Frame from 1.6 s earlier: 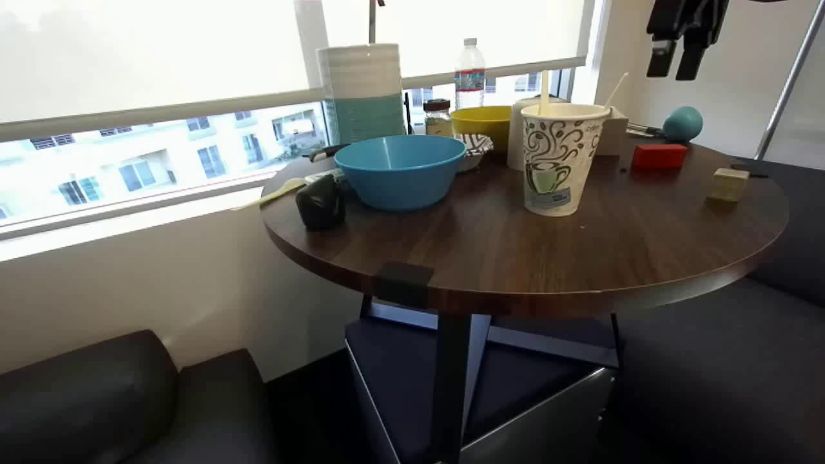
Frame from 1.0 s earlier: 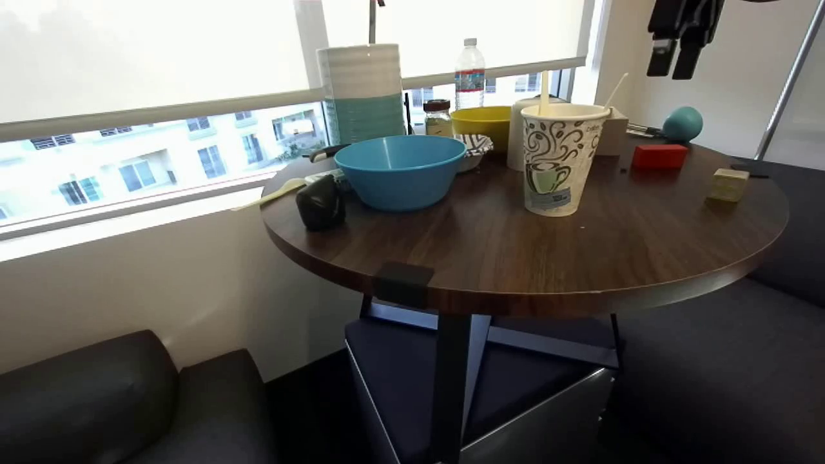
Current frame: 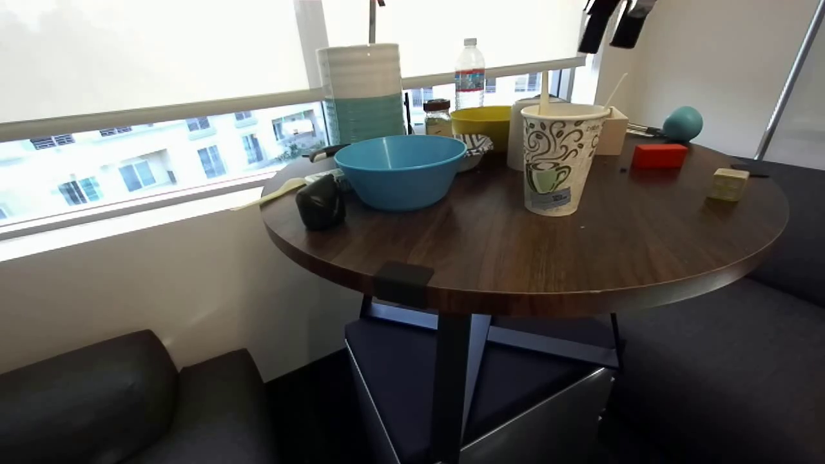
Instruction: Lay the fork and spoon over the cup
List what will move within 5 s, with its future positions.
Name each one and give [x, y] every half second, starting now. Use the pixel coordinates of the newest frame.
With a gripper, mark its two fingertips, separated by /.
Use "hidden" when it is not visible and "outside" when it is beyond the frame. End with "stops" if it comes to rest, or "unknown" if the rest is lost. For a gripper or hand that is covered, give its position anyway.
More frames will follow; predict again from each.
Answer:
cream plastic fork: [543, 140] [543, 140] [543, 140] [543, 140] [543, 140] [540, 140] [524, 136] [519, 124] [529, 95] [538, 65] [534, 46]
cream plastic spoon: [577, 143] [577, 143] [577, 143] [577, 143] [577, 143] [576, 143] [550, 140] [534, 136] [528, 134] [515, 135] [507, 134]
patterned paper cup: [559, 159] [559, 159] [559, 159] [559, 159] [559, 159] [558, 158] [536, 154] [520, 149] [514, 146] [506, 144] [503, 142]
gripper: [589, 52]/[620, 49] [571, 68]/[603, 69] [544, 72]/[583, 72] [527, 70]/[571, 73] [522, 88]/[565, 96] [527, 93]/[546, 97] [531, 84]/[533, 84] [533, 71]/[535, 72] [546, 33]/[548, 33] [565, 0]/outside outside

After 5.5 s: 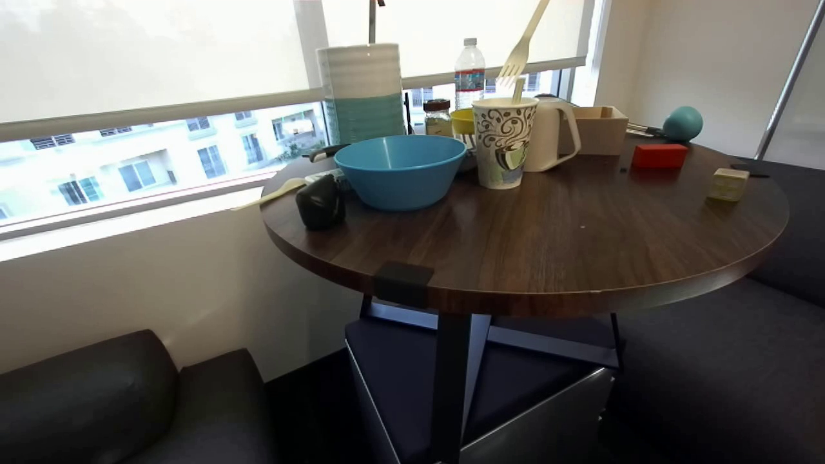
cream plastic fork: [523, 41] [519, 55] [517, 58] [517, 59] [522, 69] [513, 66] [505, 76] [504, 89] [503, 87] [499, 73] [495, 77]
cream plastic spoon: [507, 134] [507, 134] [507, 134] [507, 134] [507, 134] [507, 134] [507, 134] [488, 137] [487, 138] [504, 137] [505, 139]
gripper: outside [558, 6]/[558, 4] [558, 9]/[558, 7] [561, 25]/[561, 22] [565, 42]/[564, 40] [556, 55]/[555, 52] [548, 65]/[547, 63] [547, 79]/[547, 77] [549, 79]/[548, 76] [548, 62]/[548, 59] [543, 72]/[543, 69]

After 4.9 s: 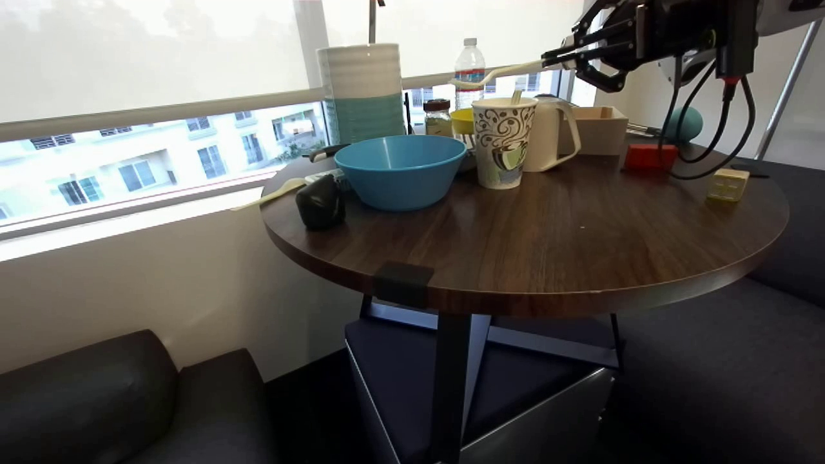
cream plastic fork: [496, 73] [492, 85] [492, 89] [492, 91] [494, 92] [494, 92] [494, 92] [494, 92] [493, 92] stops
light wooden block: [728, 184] [736, 186] [738, 187] [739, 187] stops
gripper: [545, 67]/[545, 64] [539, 80]/[539, 77] [537, 90]/[537, 88] [538, 90]/[537, 88] [540, 90]/[540, 87] [540, 89]/[540, 86] [541, 89]/[541, 86] [541, 89]/[540, 87] [540, 91]/[540, 87] [541, 95]/[540, 88] [547, 109]/[542, 78]

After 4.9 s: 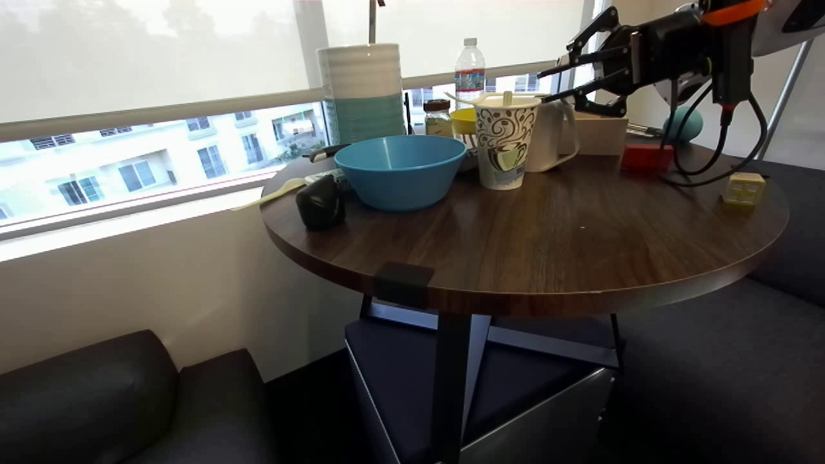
gripper: [545, 104]/[541, 82] [556, 119]/[546, 63] [594, 113]/[578, 51] [605, 48]/outside [582, 36]/outside [571, 55]/[586, 28] [525, 57]/[542, 64] [503, 51]/[517, 73] [502, 61]/[519, 84] [502, 73]/[518, 94] [502, 86]/[513, 101]

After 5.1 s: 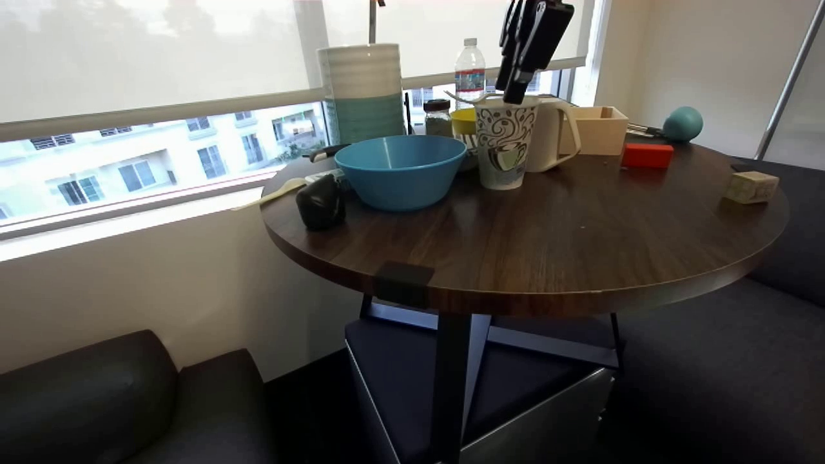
cream plastic fork: [491, 98] [491, 98] [491, 98] [491, 98] [491, 98] [488, 99] [485, 101] [479, 104] stops
cream plastic spoon: [503, 140] [502, 140] [502, 140] [501, 140] [499, 138] [502, 118] [504, 98] [507, 79] [508, 73] [511, 65] [515, 52]
gripper: [503, 89]/[512, 101] [503, 89]/[511, 100] [504, 92]/[509, 99] [506, 94]/[507, 95] [505, 89]/[506, 91] [507, 84]/[508, 85] [511, 53]/[511, 54] [512, 27]/[513, 27] [514, 22]/[514, 22] [518, 13]/[518, 14] [526, 1]/[526, 2]

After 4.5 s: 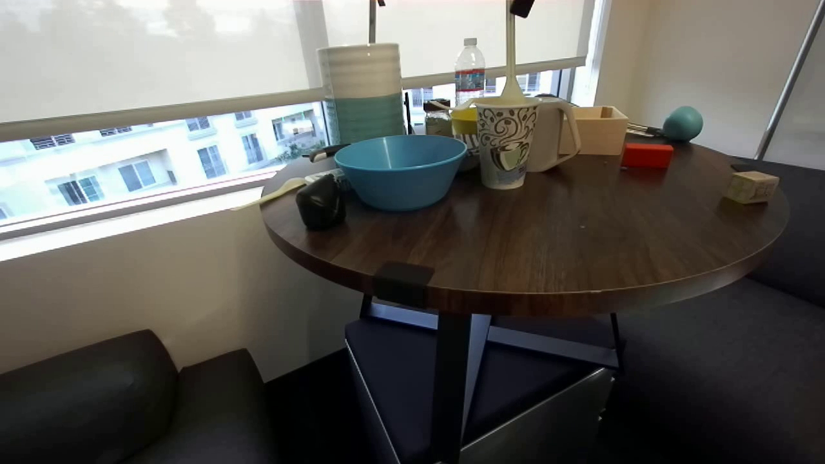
cream plastic spoon: [512, 64] [515, 51] [519, 38] [522, 26] [525, 30] [524, 37] [522, 45] [519, 52] [516, 57] [513, 65] [509, 79]
gripper: [518, 13]/[518, 13] outside/[526, 0] outside outside outside outside [560, 6]/[560, 4] outside [564, 25]/[564, 22] [563, 43]/[562, 40] [559, 62]/[558, 59]

